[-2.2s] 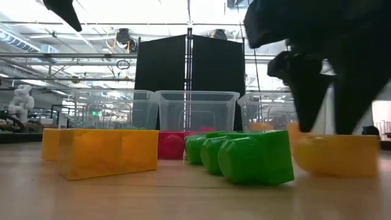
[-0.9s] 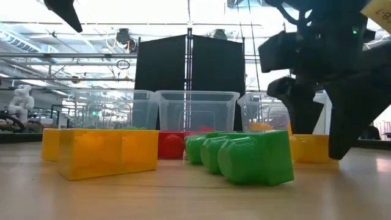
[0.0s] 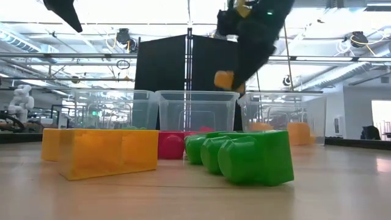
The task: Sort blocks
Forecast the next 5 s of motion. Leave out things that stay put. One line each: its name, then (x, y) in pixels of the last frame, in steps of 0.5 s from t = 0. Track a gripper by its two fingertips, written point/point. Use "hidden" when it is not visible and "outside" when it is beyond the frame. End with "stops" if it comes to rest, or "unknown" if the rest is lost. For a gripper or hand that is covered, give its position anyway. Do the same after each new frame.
orange block: (230, 82) (265, 67) (276, 99) (275, 110) (272, 118) (270, 126) stops
red block: (164, 145) (164, 145) (164, 145) (164, 145) (164, 145) (164, 145) (164, 145) (163, 145) (161, 110) (177, 65) (194, 89)
robot's left gripper: (81, 31)/(81, 31) (81, 31)/(81, 31) (81, 31)/(81, 31) (80, 31)/(80, 31) (81, 31)/(81, 31) (81, 31)/(81, 31) (81, 31)/(81, 31) (81, 31)/(81, 31) (80, 31)/(80, 31) (80, 31)/(80, 31) (76, 41)/(76, 41)
robot's right gripper: (234, 89)/(235, 89) (262, 68)/(267, 68) (275, 105)/(281, 105) (269, 103)/(283, 103) (213, 15)/(219, 26) (143, 39)/(145, 51) (140, 119)/(136, 120) (162, 164)/(160, 160) (147, 101)/(148, 100) (174, 64)/(178, 65) (191, 95)/(195, 95)

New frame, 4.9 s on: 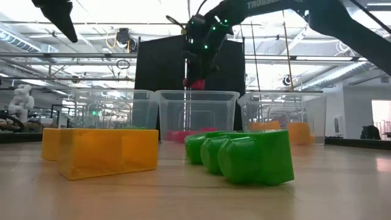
red block: (194, 84) (192, 104) (190, 124) (190, 128) (190, 128) (190, 128) (190, 128) hidden hidden (190, 128) (190, 128)
long green block: (210, 148) (210, 148) (210, 148) (210, 148) (210, 148) (210, 148) (203, 148) (203, 149) (185, 147) (137, 62) (129, 40)
robot's right gripper: (187, 85)/(192, 86) (191, 98)/(200, 101) (193, 46)/(200, 57) outside/(175, 8) (190, 65)/(156, 67) (209, 108)/(169, 108) (212, 128)/(173, 124) (225, 171)/(186, 165) (207, 157)/(190, 154) (143, 74)/(142, 73) (128, 46)/(134, 48)

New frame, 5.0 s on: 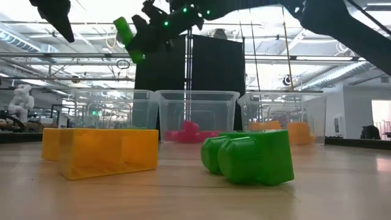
long green block: (129, 40) (133, 64) (133, 96) (127, 125) (123, 126) (119, 127) stops
orange block: (69, 145) (69, 145) (69, 145) (69, 145) (69, 145) (69, 145) (69, 145) (73, 145) hidden (189, 48) (248, 51)
robot's right gripper: (128, 46)/(134, 48) (127, 63)/(134, 67) (132, 78)/(141, 82) (138, 35)/(148, 45) outside (45, 53)/(62, 77) (48, 88)/(77, 98) (59, 150)/(90, 147) (85, 131)/(96, 129) (184, 51)/(187, 51) (246, 55)/(249, 54)

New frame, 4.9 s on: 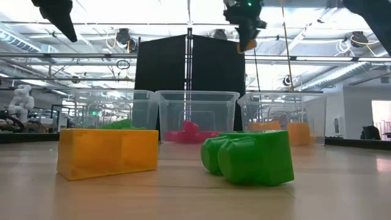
orange block: (247, 46) (255, 71) (264, 96) (272, 120) (271, 120) (270, 119) (269, 119) hidden (269, 119) stops
short green block: (248, 158) (248, 158) (248, 158) (248, 158) (248, 158) (248, 158) (248, 158) (254, 147) (273, 146) (281, 147) (288, 151)
robot's right gripper: (241, 52)/(244, 51) (257, 76)/(261, 76) (266, 111)/(270, 111) (257, 100)/(267, 100) outside/(230, 9) outside (235, 19)/(202, 50) (268, 124)/(210, 123) (264, 162)/(218, 152) (288, 66)/(237, 74) (297, 123)/(241, 119)

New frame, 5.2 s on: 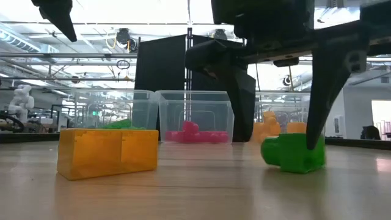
short green block: (293, 153) (286, 139) (279, 124) (188, 55) (145, 15) (134, 50) (135, 86) (136, 87) (135, 104) (135, 120) (134, 123)
robot's right gripper: (304, 142)/(247, 136) (309, 163)/(267, 159) (293, 151)/(264, 148) (173, 51)/(171, 53) (140, 2)/(147, 7) (130, 40)/(137, 43) (128, 76)/(135, 79) (128, 78)/(137, 82) (125, 80)/(134, 85) (122, 78)/(135, 85) (155, 12)/(162, 21)

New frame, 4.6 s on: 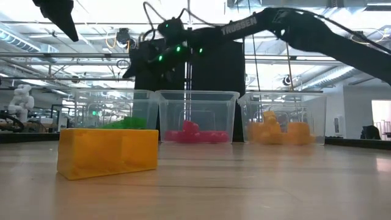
orange block: (108, 153) (108, 153) (108, 153) (108, 153) (108, 153) (108, 153) (109, 154) (110, 154) (112, 101) hidden hidden
robot's right gripper: (123, 74)/(135, 81) (159, 5)/(164, 17) outside (120, 34)/(102, 54) (130, 94)/(105, 99) (131, 105)/(102, 102) (120, 150)/(94, 139) (118, 167)/(102, 157) (116, 117)/(105, 117) (123, 36)/(122, 43) (144, 5)/(146, 10)

